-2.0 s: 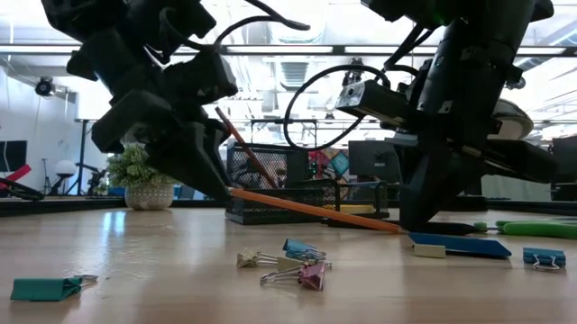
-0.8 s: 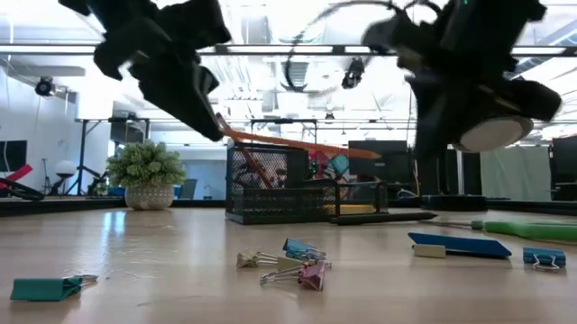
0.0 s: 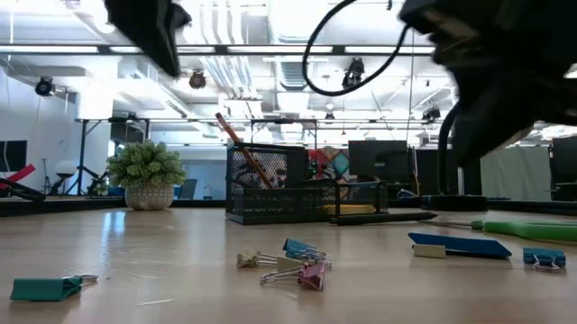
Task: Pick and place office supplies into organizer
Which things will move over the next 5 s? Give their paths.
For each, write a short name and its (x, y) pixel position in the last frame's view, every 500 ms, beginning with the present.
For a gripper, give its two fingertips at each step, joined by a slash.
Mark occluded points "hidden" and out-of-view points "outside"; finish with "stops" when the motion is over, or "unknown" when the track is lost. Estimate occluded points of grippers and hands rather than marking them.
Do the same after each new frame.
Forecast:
orange pencil: hidden hidden (208, 95) (210, 99) (214, 106) (227, 131) (239, 154) stops
robot's left gripper: (178, 72)/(178, 72) (185, 31)/(185, 31) (158, 65)/(158, 65) (157, 57)/(158, 57) (168, 68)/(168, 68) (184, 104)/(184, 103) (217, 75)/(220, 73) outside outside outside outside
robot's right gripper: (458, 165)/(458, 165) (486, 160)/(487, 161) (491, 168)/(492, 168) (493, 172)/(494, 172) (493, 172)/(493, 172) (493, 172)/(493, 172) (494, 174)/(494, 174) (502, 174)/(502, 174) outside outside outside

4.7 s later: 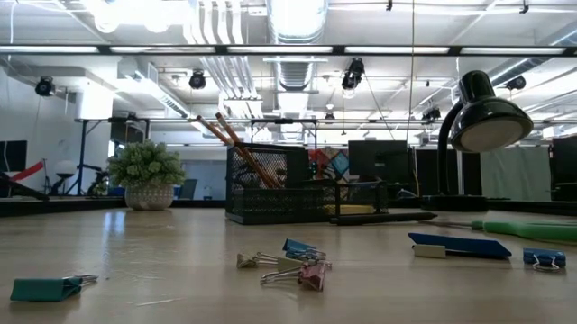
robot's left gripper: outside outside outside outside outside outside (244, 107)/(248, 86) (271, 122)/(277, 107) stops
robot's right gripper: outside outside outside outside outside (566, 63)/(566, 63) (482, 172)/(483, 172) (437, 201)/(437, 201) (435, 224)/(435, 224) (431, 212)/(431, 212) (428, 216)/(429, 216)

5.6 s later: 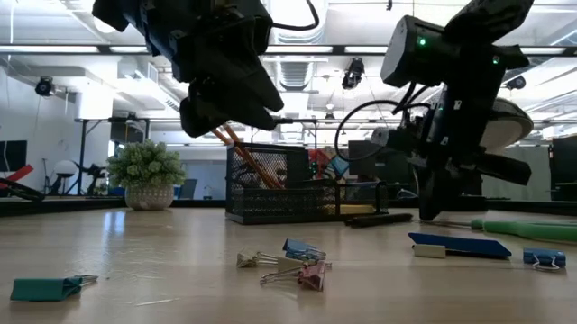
black pen: (379, 220) (368, 219) (359, 219) (359, 219) (365, 219) (372, 219) (369, 219) (362, 219) stops
robot's left gripper: (274, 125)/(280, 110) (273, 126)/(278, 111) (272, 128)/(277, 112) (267, 134)/(272, 119) stops
robot's right gripper: (423, 222)/(424, 222) (405, 203)/(405, 203) (391, 213)/(391, 213) (389, 211)/(389, 211) (385, 220)/(385, 220) (406, 209)/(406, 209) (404, 213)/(404, 213) (398, 210)/(399, 210) (411, 213)/(411, 213) (411, 214)/(411, 214) (405, 217)/(405, 217)

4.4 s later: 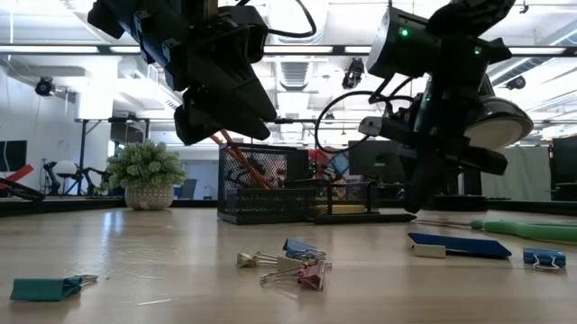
black pen: (362, 219) (362, 219) (364, 220) (356, 219) (357, 219) (359, 219) (360, 220) (366, 219) (373, 219) stops
robot's left gripper: (268, 134)/(273, 120) (268, 134)/(273, 119) (268, 134)/(273, 119) (266, 137)/(271, 122) (266, 137)/(271, 123) (266, 137)/(271, 123) (266, 137)/(271, 122) (266, 137)/(271, 123) (271, 127)/(275, 111) (339, 130)/(350, 114) (357, 183)/(369, 184)
robot's right gripper: (409, 213)/(409, 213) (405, 218)/(405, 218) (394, 209)/(394, 209) (404, 215)/(404, 215) (393, 220)/(393, 220) (391, 211)/(392, 211) (390, 211)/(390, 211) (386, 220)/(386, 220) (386, 200)/(387, 200) (430, 146)/(435, 147) (455, 97)/(469, 101)

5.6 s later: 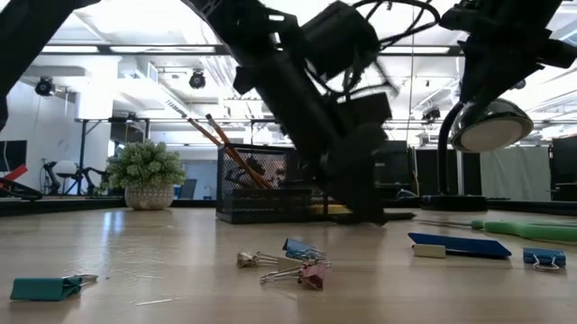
orange pencil: (231, 155) (226, 155) (220, 157) (221, 156) (225, 151) (216, 154) (221, 160) stops
black pen: (371, 218) (359, 216) (359, 216) (359, 216) (361, 216) (363, 216) (356, 189) (364, 208) (369, 216) stops
black mesh desk organizer: (294, 184) (289, 184) (281, 184) (282, 184) (285, 183) (279, 184) (276, 170) (280, 180) stops
robot's left gripper: (367, 219)/(378, 222) (363, 188)/(375, 190) (342, 207)/(354, 209) (341, 220)/(352, 223) (341, 227)/(345, 228) (336, 221)/(337, 221) (347, 182)/(347, 182) (341, 209)/(342, 209) (339, 208)/(351, 208) (337, 201)/(348, 199) (342, 188)/(354, 185)
robot's right gripper: (463, 103)/(477, 107) (470, 112)/(485, 115) (473, 116)/(487, 118) (474, 118)/(488, 119) (475, 118)/(488, 120) (475, 118)/(488, 120) (478, 122)/(490, 124) (483, 127)/(496, 129) (459, 137)/(468, 141) (422, 167)/(426, 169) (408, 217)/(412, 218)

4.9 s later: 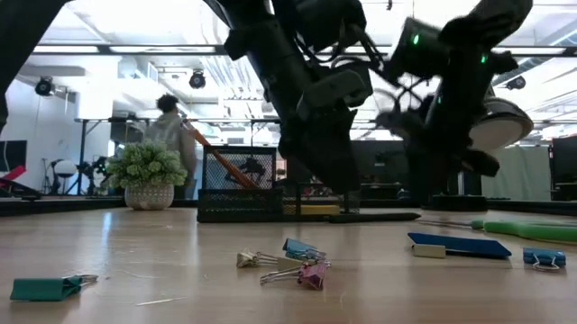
orange pencil: (222, 157) (221, 158) (221, 158) (221, 158) (221, 158) (221, 158) (221, 158) (221, 158) (224, 158) (230, 157) (234, 157)
black pen: (374, 217) (372, 217) (372, 217) (372, 217) (374, 217) (353, 206) (301, 180) (248, 154) (220, 141) (228, 149) (234, 154)
black mesh desk organizer: (278, 184) (278, 184) (278, 184) (278, 184) (278, 184) (278, 184) (278, 184) (278, 184) (281, 184) (290, 184) (295, 184)
robot's left gripper: (342, 189)/(353, 185) (334, 191)/(347, 190) (295, 166)/(307, 163) (230, 144)/(242, 136) (210, 154)/(221, 148) (210, 141)/(221, 136) (179, 86)/(192, 79) (155, 74)/(166, 62) (147, 84)/(157, 74) (148, 83)/(159, 75) (159, 85)/(169, 78)
robot's right gripper: (410, 206)/(413, 207) (403, 182)/(406, 183) (398, 185)/(393, 183) (386, 210)/(376, 205) (394, 229)/(385, 225) (382, 220)/(381, 220) (280, 76)/(280, 76) (212, 120)/(212, 120) (232, 151)/(232, 151) (262, 150)/(269, 153) (378, 90)/(383, 102)

